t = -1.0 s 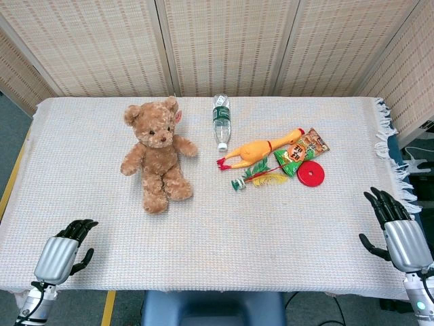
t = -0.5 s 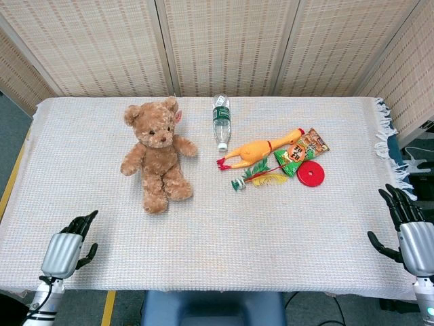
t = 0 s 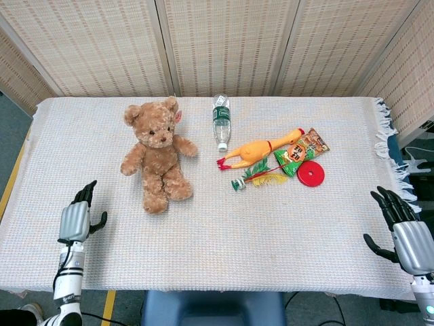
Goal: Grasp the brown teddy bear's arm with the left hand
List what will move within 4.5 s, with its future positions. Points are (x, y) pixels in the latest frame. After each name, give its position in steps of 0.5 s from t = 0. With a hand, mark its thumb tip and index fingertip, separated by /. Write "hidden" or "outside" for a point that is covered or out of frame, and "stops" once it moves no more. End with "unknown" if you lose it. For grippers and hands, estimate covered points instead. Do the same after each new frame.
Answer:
left robot hand: (105, 213)/(96, 181) (128, 185)/(114, 164) (137, 178)/(122, 161) (140, 175)/(129, 155) (136, 173)/(127, 156) (140, 179)/(134, 163) (139, 179)/(132, 163) (140, 177)/(133, 161) (140, 177)/(134, 160) (144, 180)/(137, 162)

